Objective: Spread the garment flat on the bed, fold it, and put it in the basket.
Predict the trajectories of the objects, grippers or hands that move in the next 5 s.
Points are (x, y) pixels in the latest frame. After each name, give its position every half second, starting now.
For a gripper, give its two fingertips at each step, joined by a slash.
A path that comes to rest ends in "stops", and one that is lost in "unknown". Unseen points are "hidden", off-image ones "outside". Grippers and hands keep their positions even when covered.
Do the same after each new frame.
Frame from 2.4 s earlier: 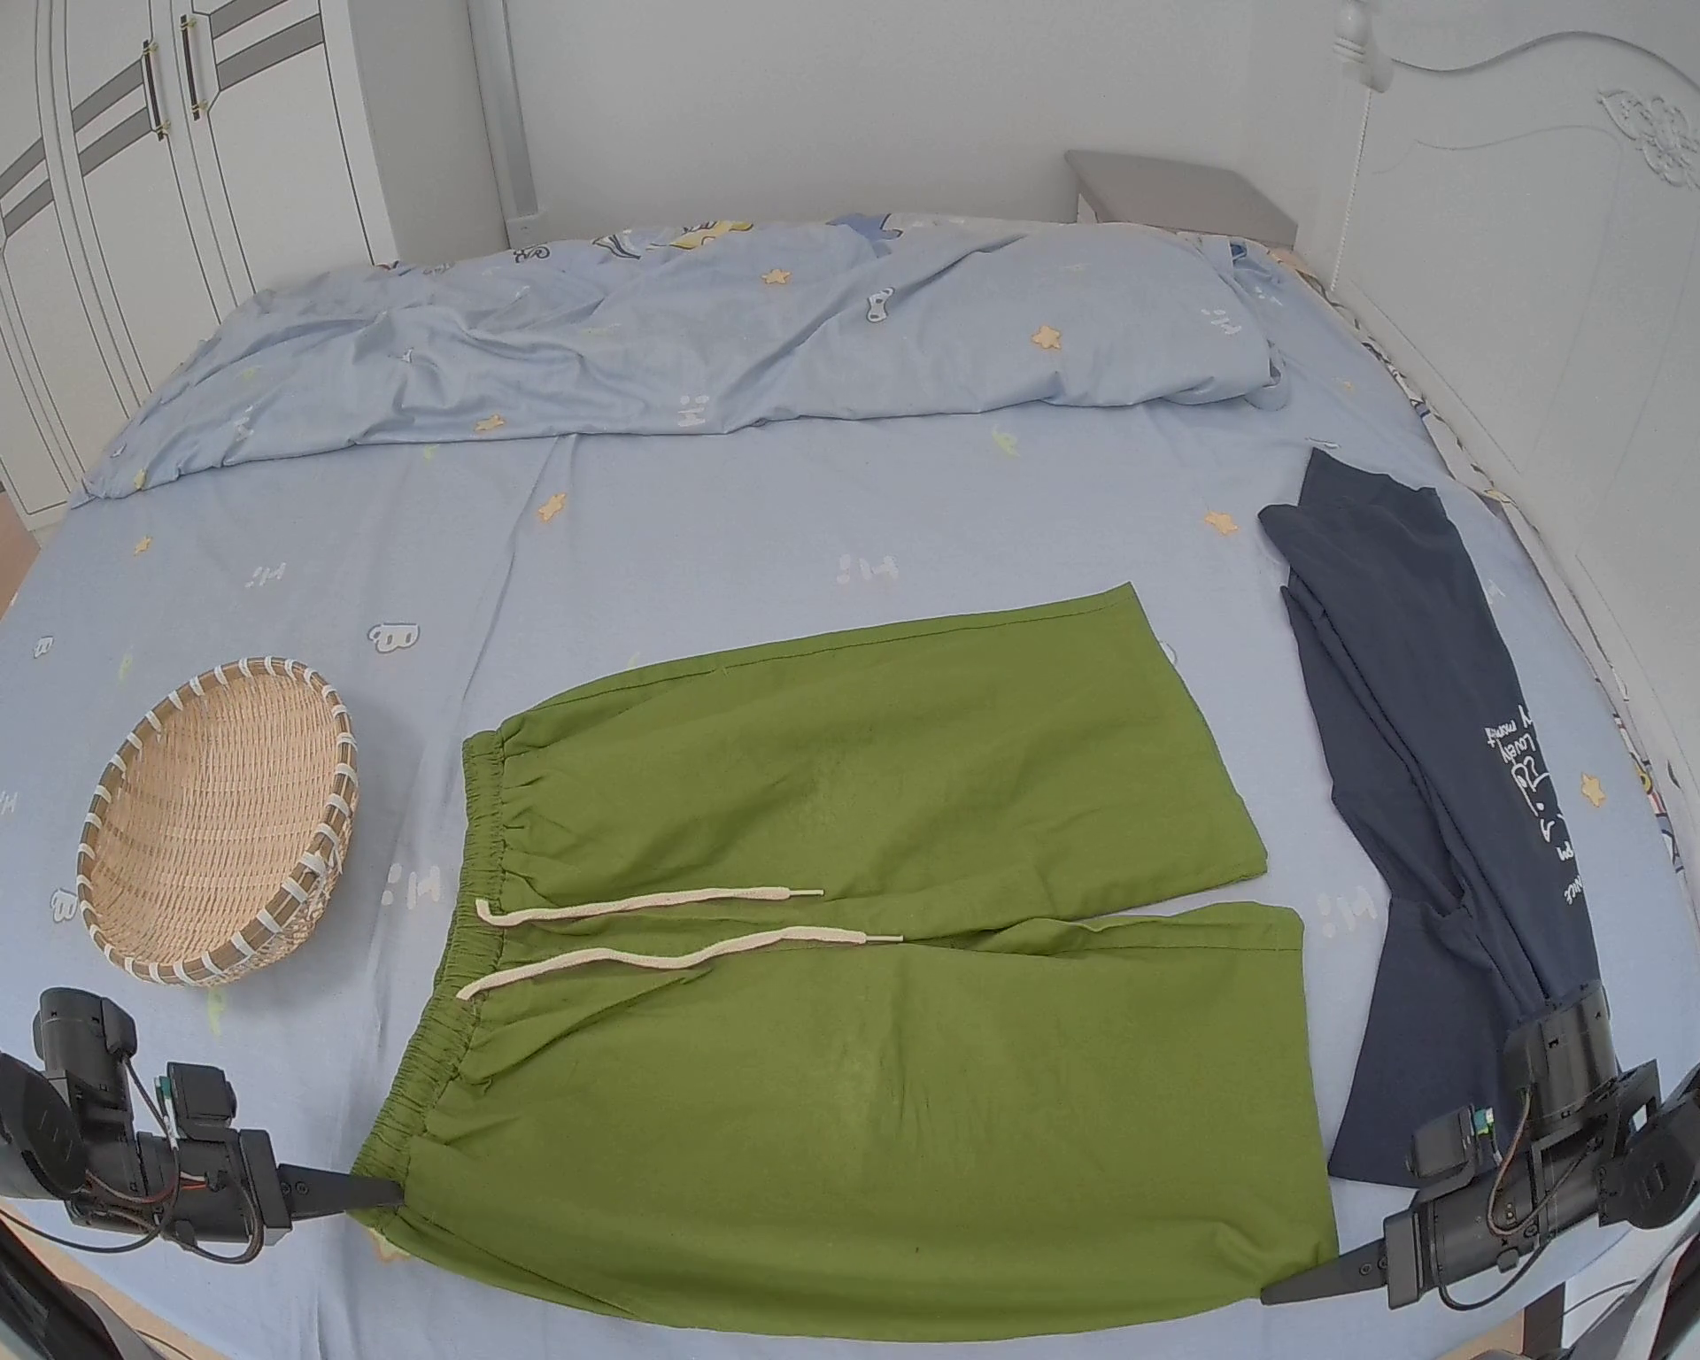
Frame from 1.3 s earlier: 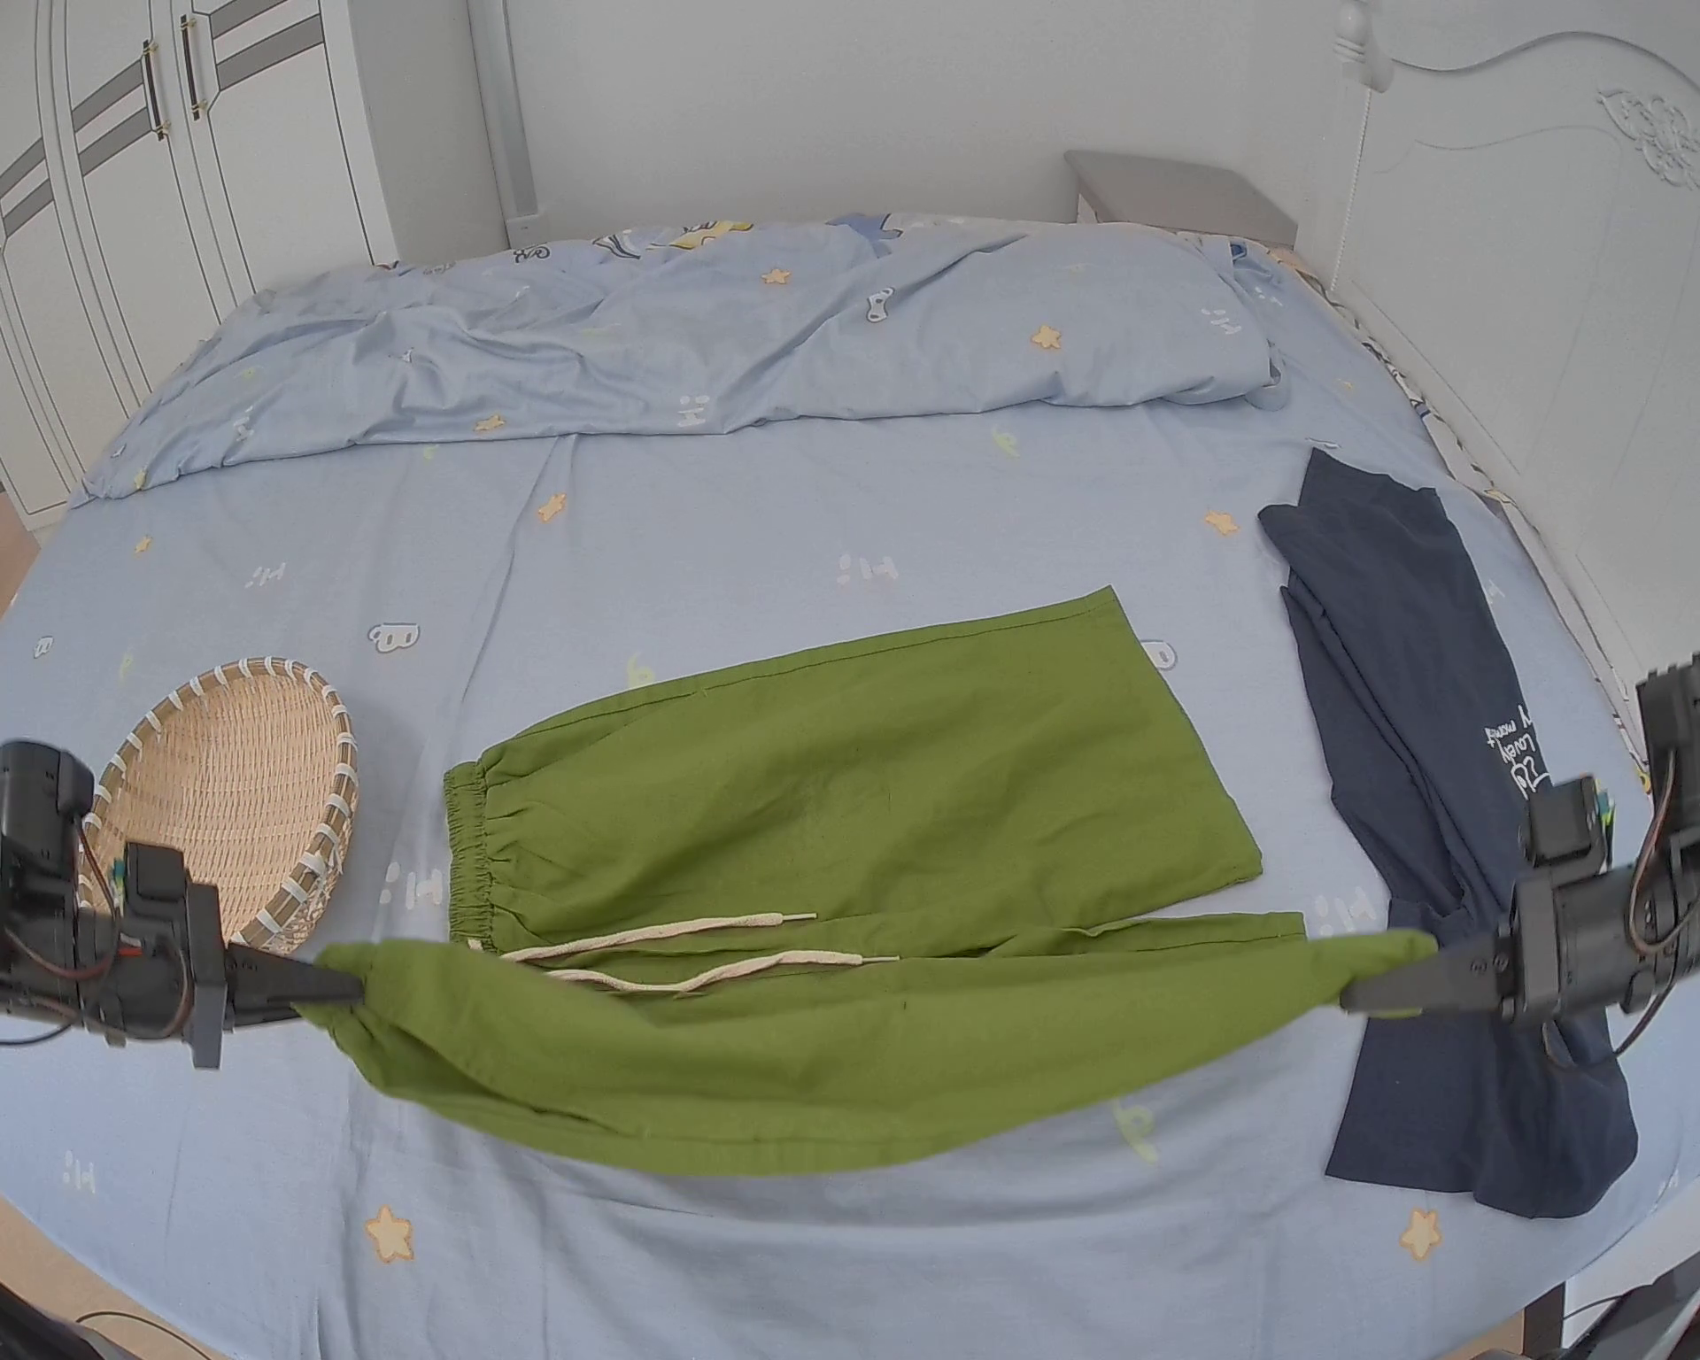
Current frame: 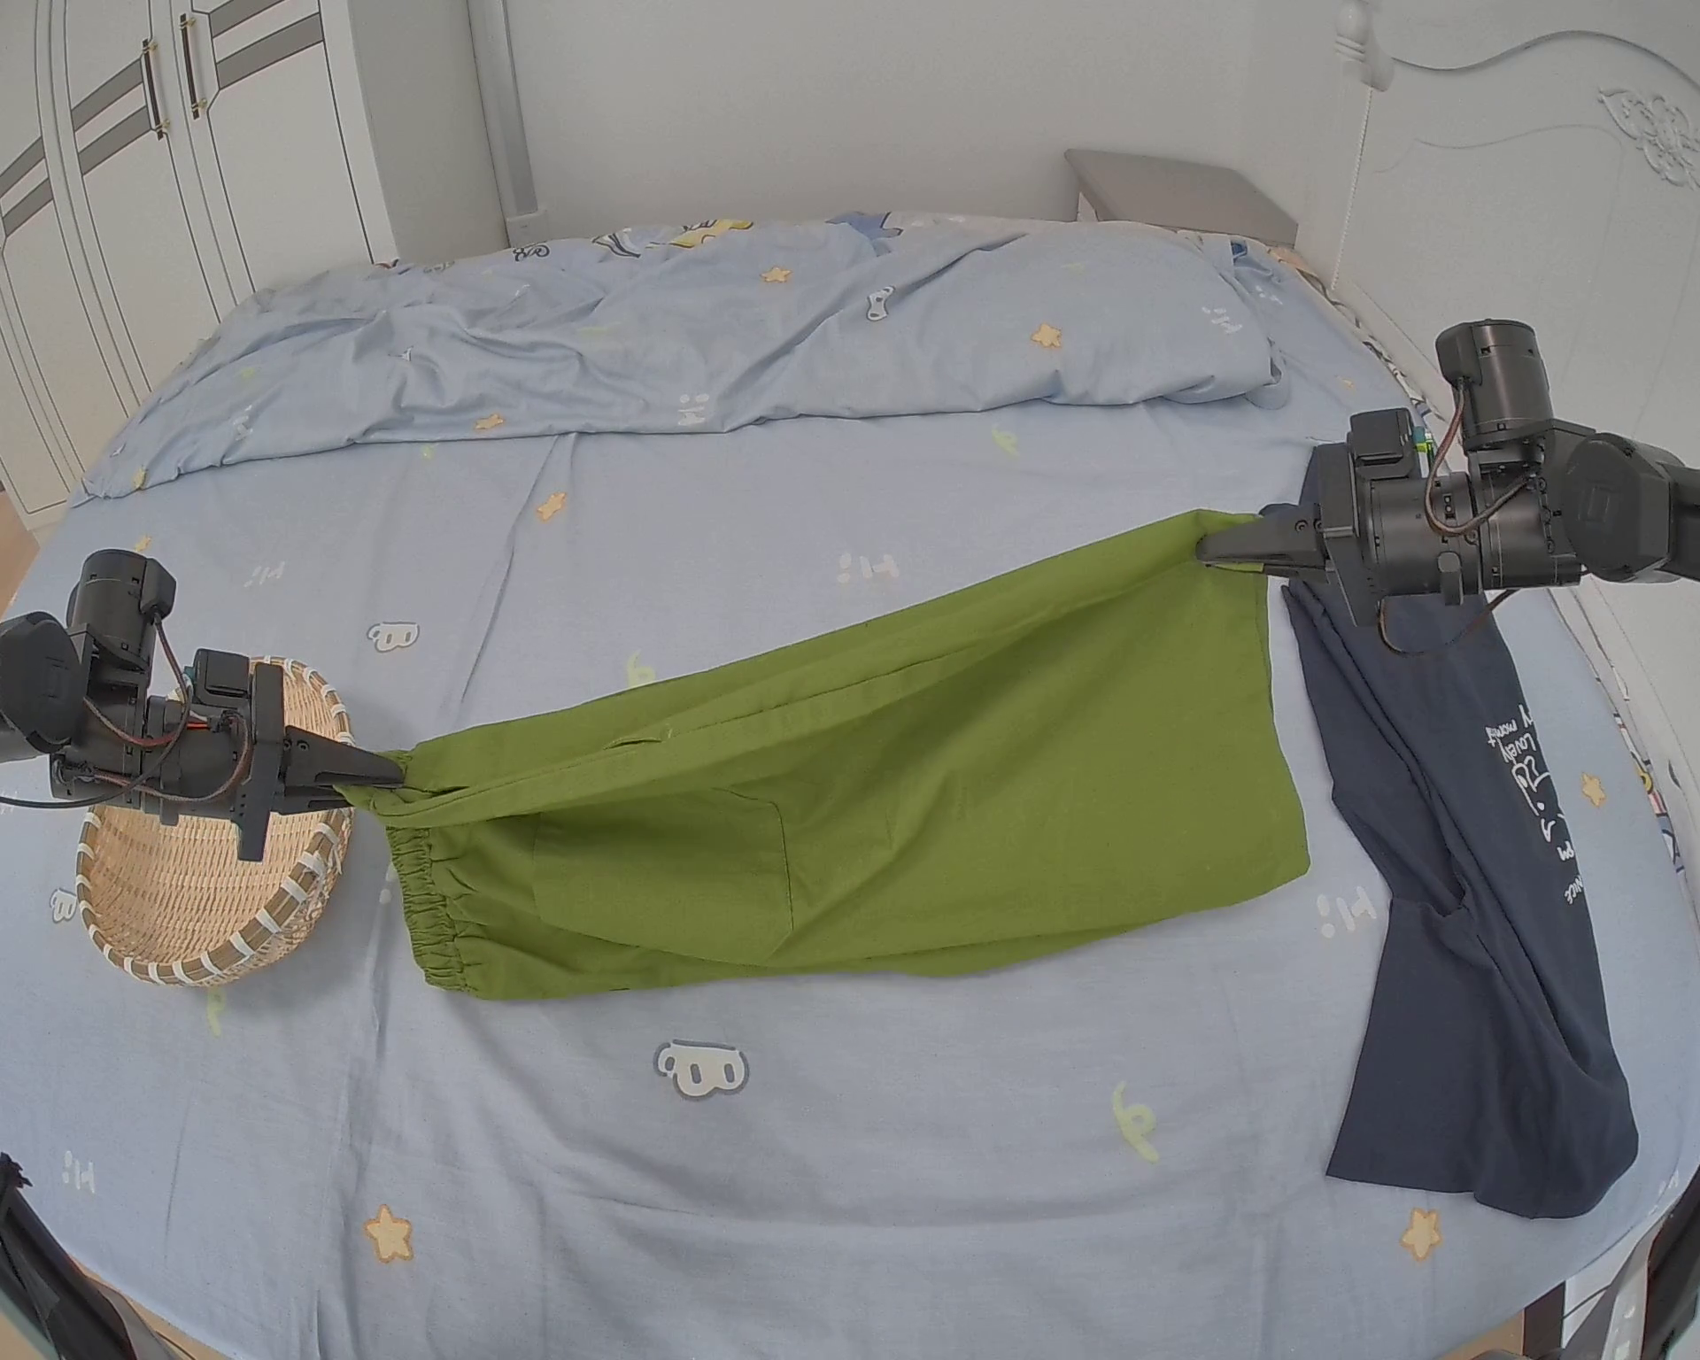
green drawstring shorts: (871, 792) (871, 794) (871, 796) (861, 799) (847, 801) (839, 802) stops
robot's left gripper: (385, 778)/(390, 767) (397, 762)/(401, 751) (406, 767)/(411, 757) (411, 805)/(449, 715) (415, 842)/(459, 760) (420, 916)/(469, 873) (433, 904)/(484, 861) (455, 904)/(512, 859) (463, 885)/(517, 831) (487, 873)/(494, 865) (471, 824)/(479, 812)
robot's right gripper: (1197, 550)/(1202, 556) (1172, 550)/(1177, 555) (1149, 555)/(1153, 560) (1097, 556)/(1153, 612) (1129, 636)/(1186, 695) (1182, 635)/(1233, 692) (1182, 642)/(1233, 698) (1184, 658)/(1235, 713) (1181, 661)/(1232, 716) (1182, 660)/(1233, 715) (1212, 723)/(1272, 760)

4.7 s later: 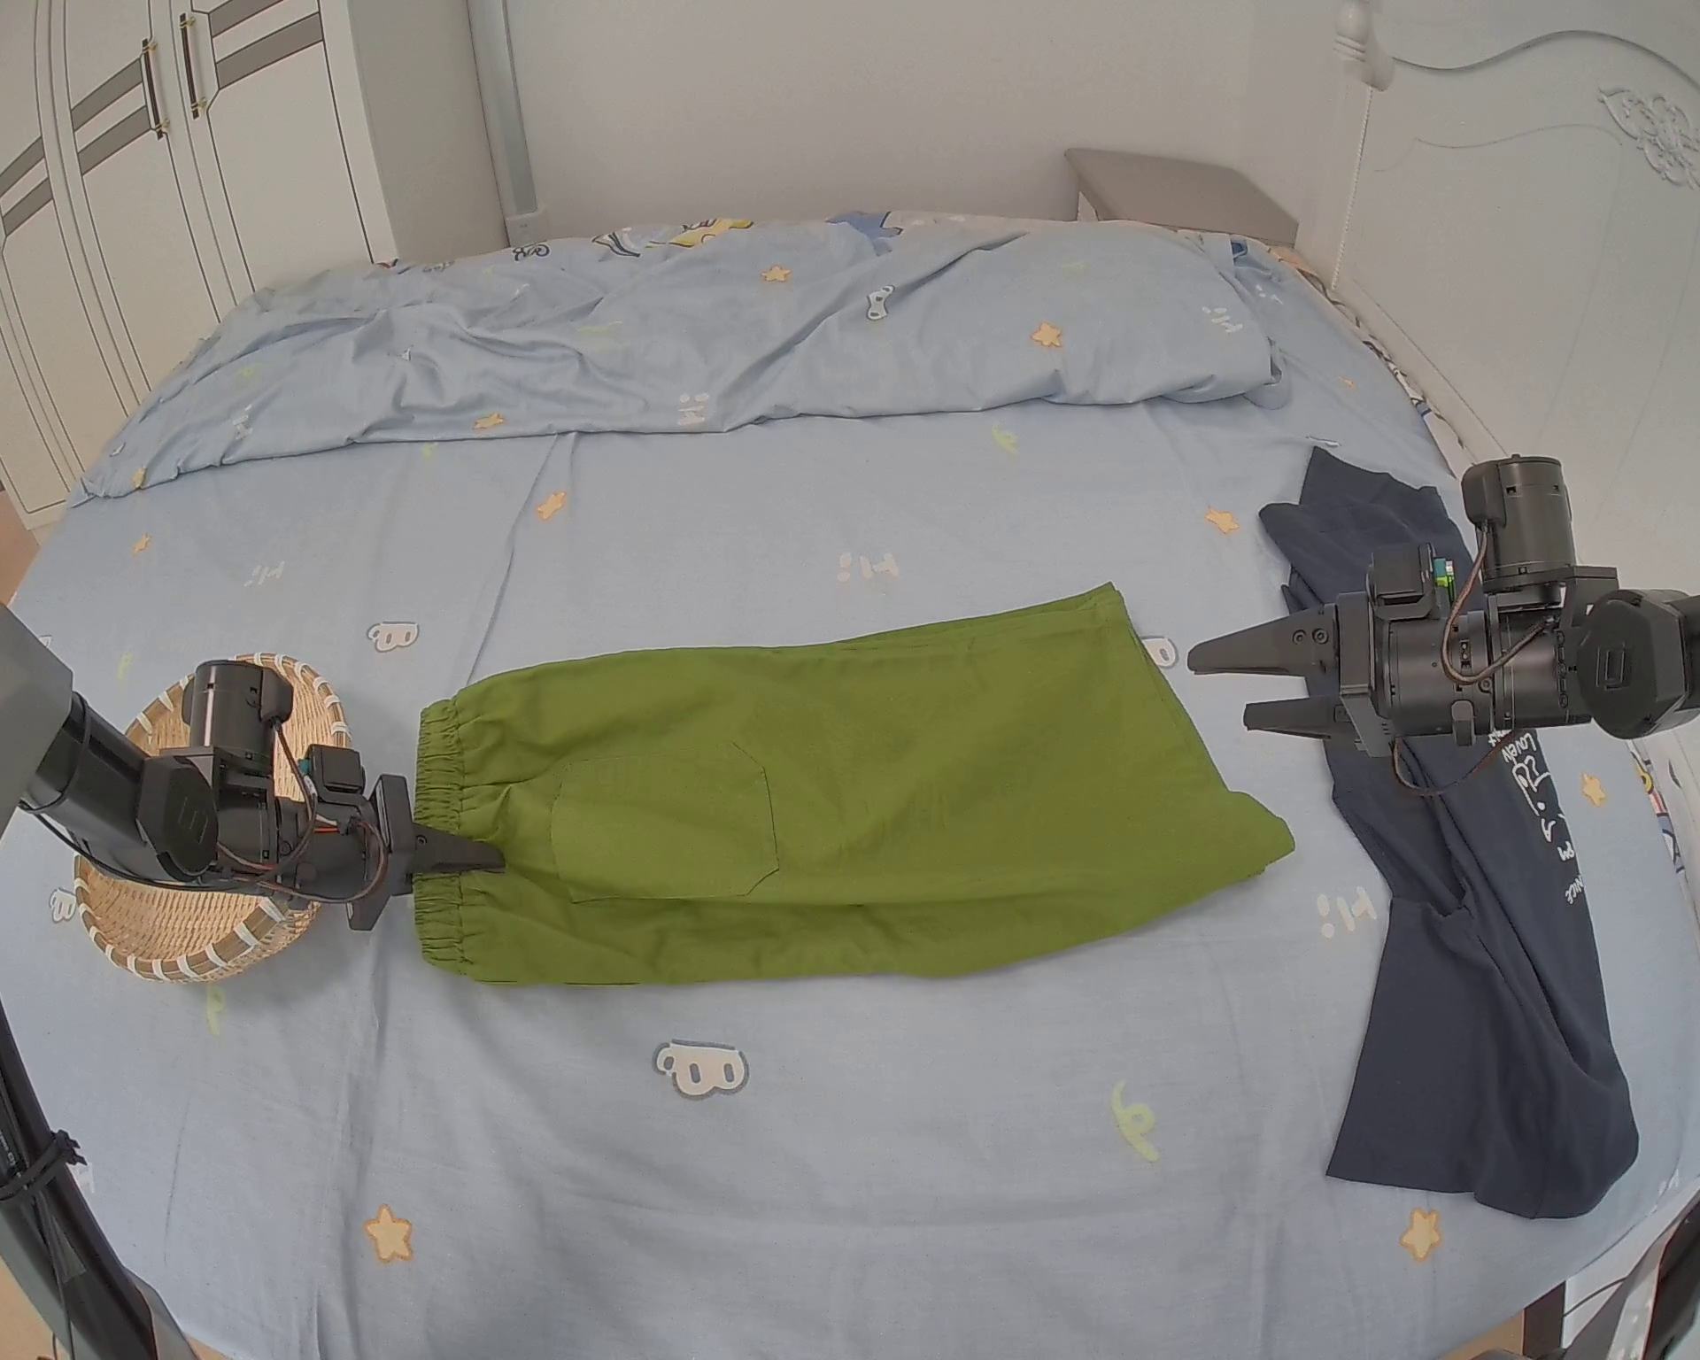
green drawstring shorts: (839, 800) (834, 790) (834, 789) (834, 789) (842, 792) (850, 853) (829, 993) (803, 1028) (778, 1062) (762, 1076) (762, 1074)
robot's left gripper: (483, 861)/(490, 851) (473, 817)/(480, 805) (473, 813)/(480, 801) (472, 813)/(479, 801) (473, 826)/(480, 815) (461, 893)/(469, 883) (408, 1001)/(417, 993) (395, 1074)/(405, 1067) (360, 1055)/(371, 1050) (291, 1011)/(304, 1010) (354, 984)/(372, 987)
robot's right gripper: (1188, 662)/(1241, 715) (1211, 757)/(1277, 785) (1168, 797)/(1224, 834) (1166, 798)/(1201, 840) (1201, 812)/(1205, 817) (1234, 857)/(1238, 862) (1232, 1087)/(1236, 1088) (1228, 1183)/(1240, 1180) (1252, 1060)/(1292, 1057) (1314, 831)/(1355, 844) (1312, 824)/(1357, 835)

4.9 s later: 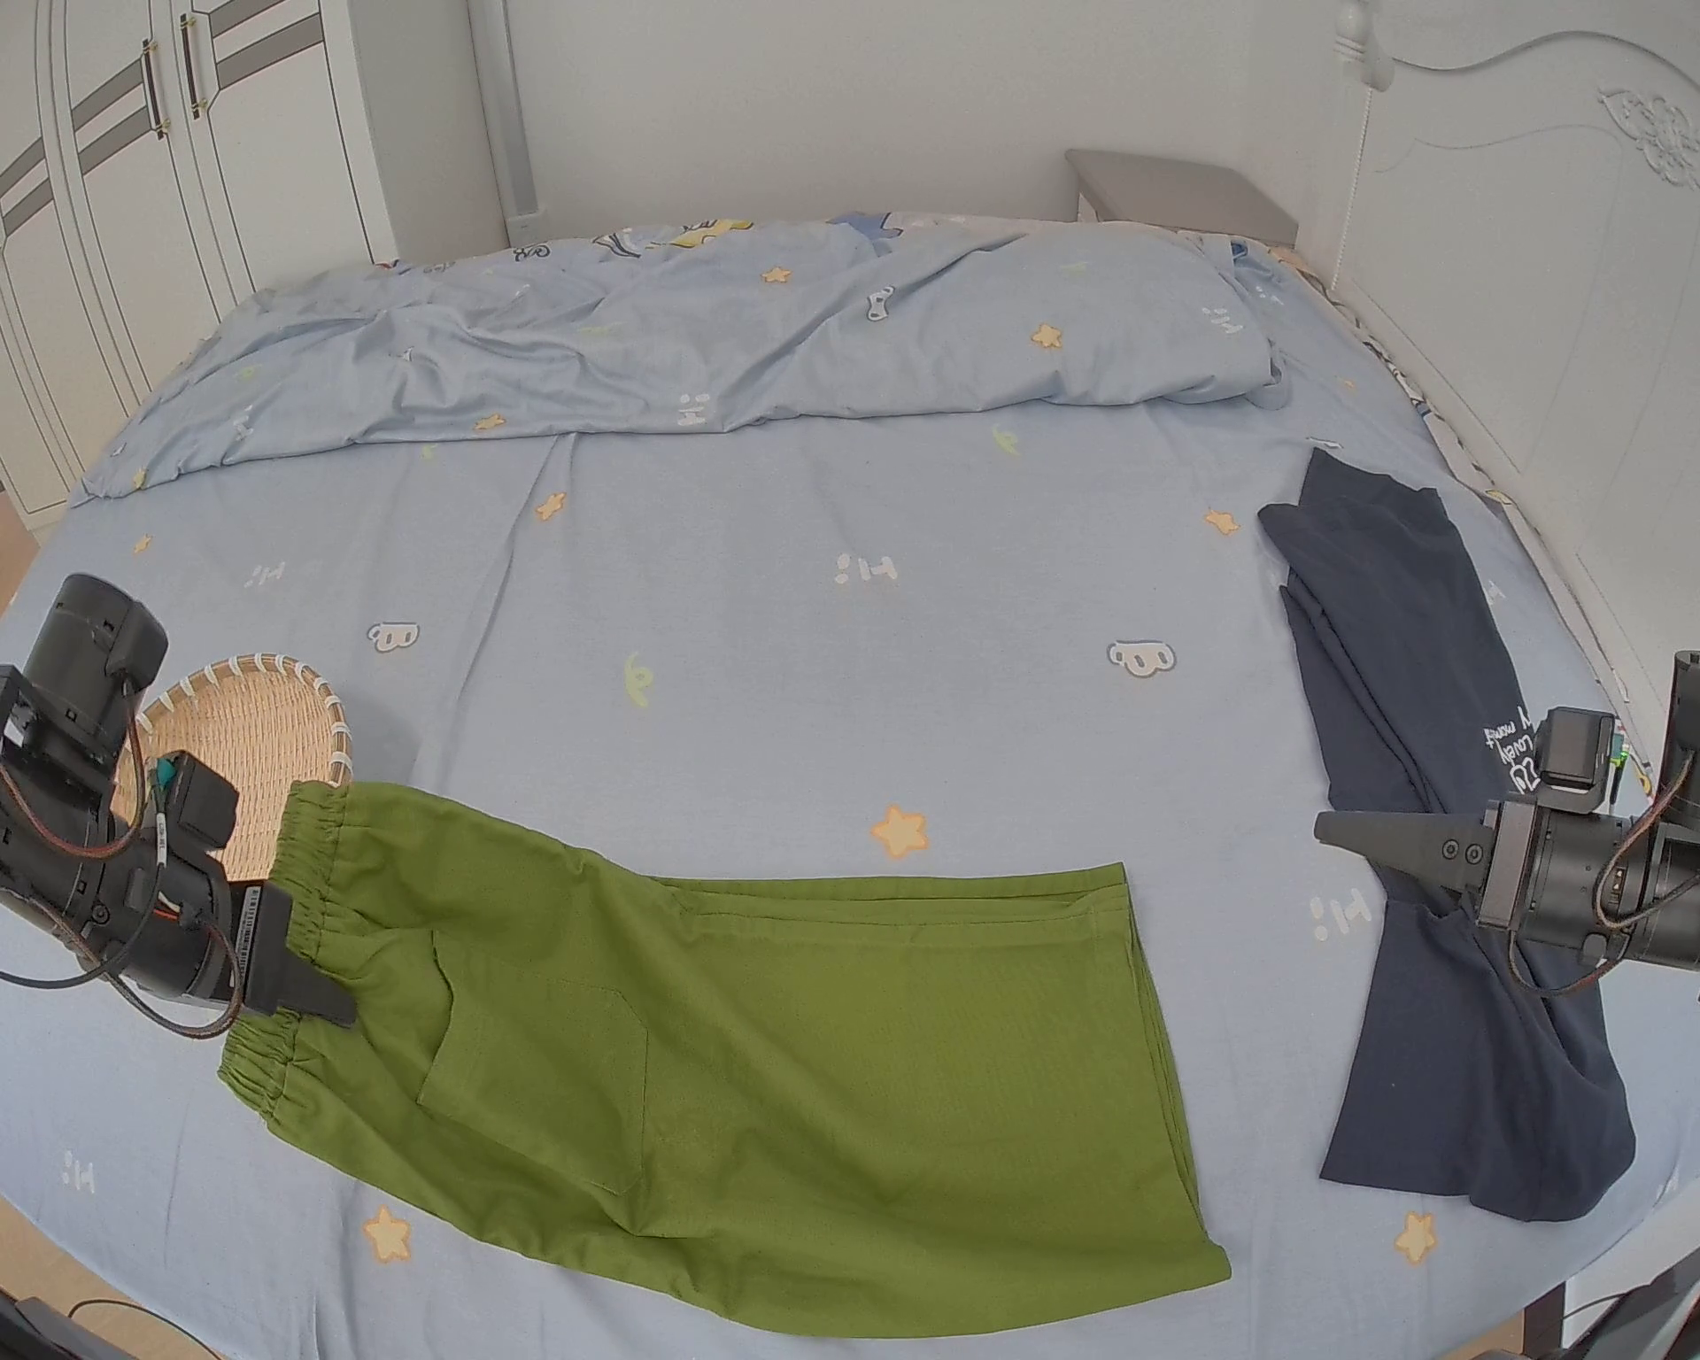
green drawstring shorts: (754, 1076) (792, 1065) (843, 1077) (894, 1090) (937, 1100) (945, 1100) (943, 1100) (943, 1100) (943, 1100) (956, 1095) (895, 1054)
robot's left gripper: (329, 995)/(346, 996) (487, 1004)/(510, 1014) (714, 1049)/(743, 1065) (909, 1088)/(941, 1102) (995, 1125)/(1031, 1138) (1027, 1074)/(1256, 1127) (844, 950)/(1035, 932) (641, 1062)/(741, 1064) (733, 1123)/(833, 1113) (843, 1123)/(856, 1118) (794, 1072)/(804, 1067)
robot's right gripper: (1312, 827)/(1356, 837) (1316, 818)/(1361, 830) (1310, 821)/(1362, 834) (1306, 824)/(1359, 837) (1302, 830)/(1355, 843) (1300, 833)/(1354, 846) (1239, 909)/(1298, 901) (1193, 991)/(1257, 961) (1196, 988)/(1259, 958) (1206, 968)/(1269, 944) (1208, 961)/(1270, 939)

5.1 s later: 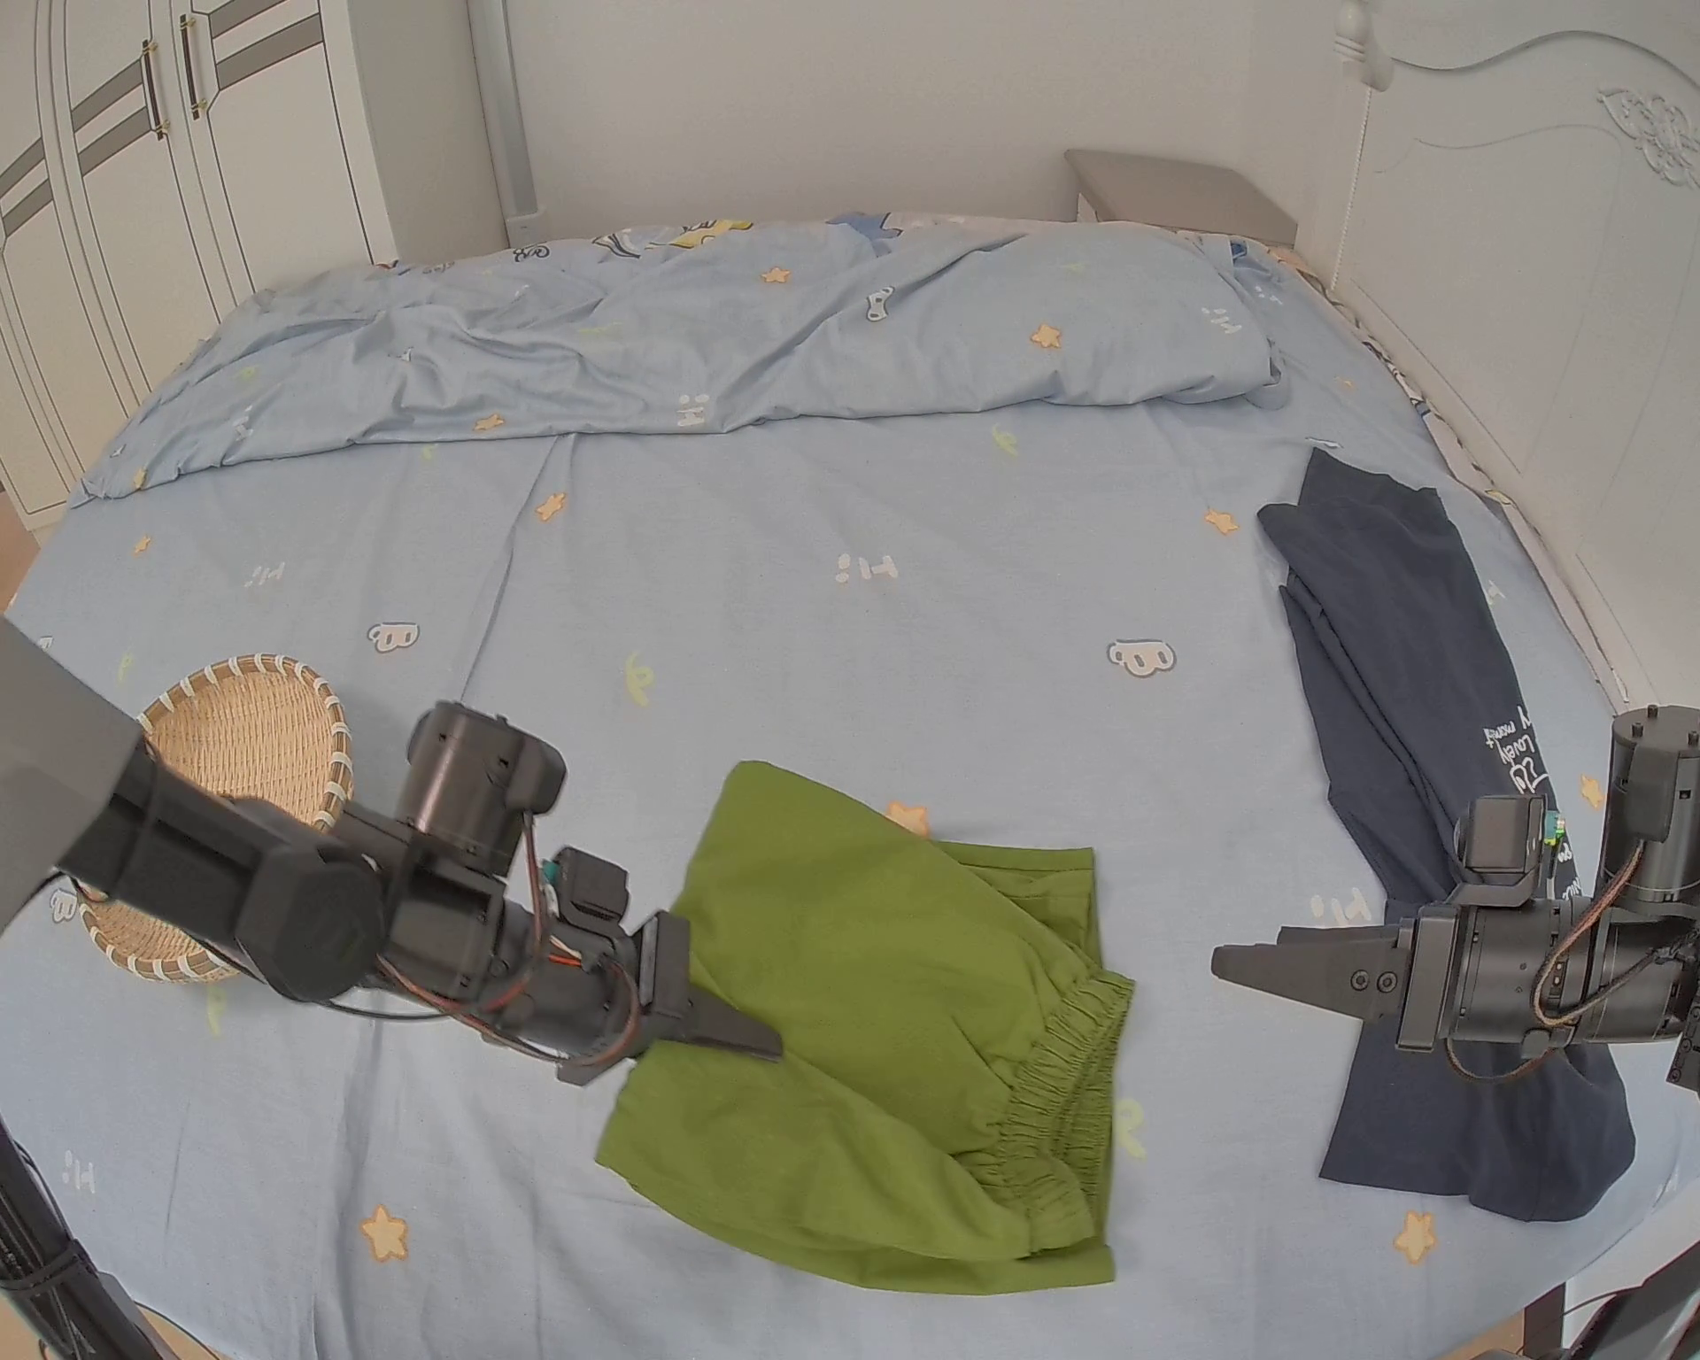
green drawstring shorts: (879, 1044) (669, 887) (666, 884) (669, 890) (640, 843) (555, 779) (481, 847) (442, 860) (430, 842) stops
robot's left gripper: (760, 1039)/(770, 1034) (574, 839)/(583, 833) (571, 824)/(581, 817) (592, 841)/(601, 835) (595, 793)/(607, 790) (391, 605)/(400, 598) (337, 777)/(346, 771) (325, 862)/(335, 856) (353, 857)/(363, 851) (273, 832)/(371, 767) (176, 782)/(298, 730)
robot's right gripper: (1208, 961)/(1271, 939) (1206, 965)/(1269, 942) (1206, 958)/(1269, 937) (1201, 965)/(1266, 944) (1207, 954)/(1275, 936) (1205, 956)/(1274, 938) (1238, 923)/(1299, 906) (1259, 909)/(1314, 889) (1256, 916)/(1312, 896) (1264, 903)/(1324, 881) (1398, 1004)/(1454, 916)

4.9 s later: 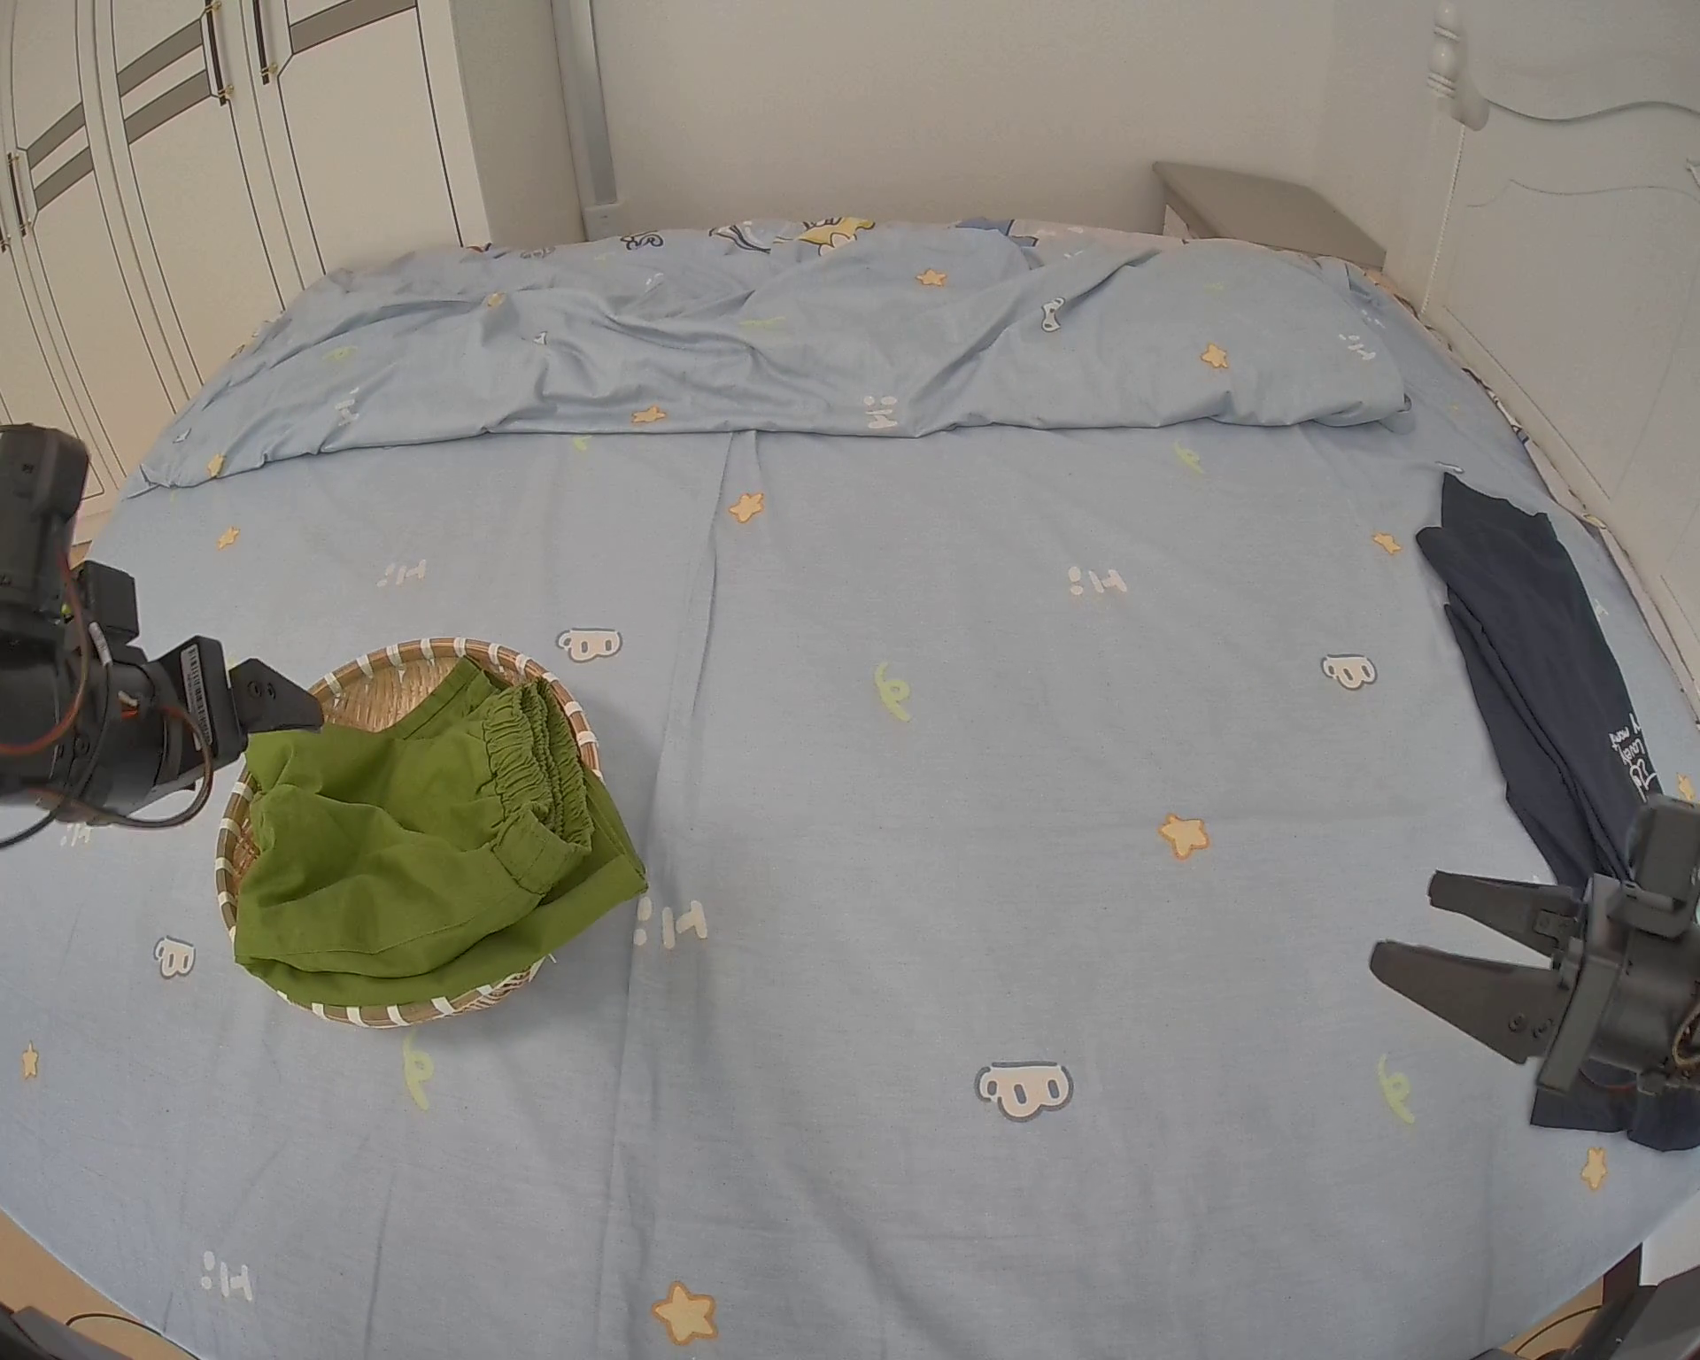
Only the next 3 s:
robot's left gripper: (188, 762)/(307, 706) (89, 918)/(192, 888) (80, 1135)/(162, 1145) (89, 1142)/(205, 1196) (94, 1143)/(219, 1218) stops
robot's right gripper: (1368, 958)/(1424, 886) (1485, 1203)/(1548, 1081) (1536, 1268)/(1607, 1145) (1543, 1258)/(1618, 1143) (1581, 1178)/(1670, 1083) (1602, 1138)/(1688, 1074) (1611, 1127)/(1698, 1069)

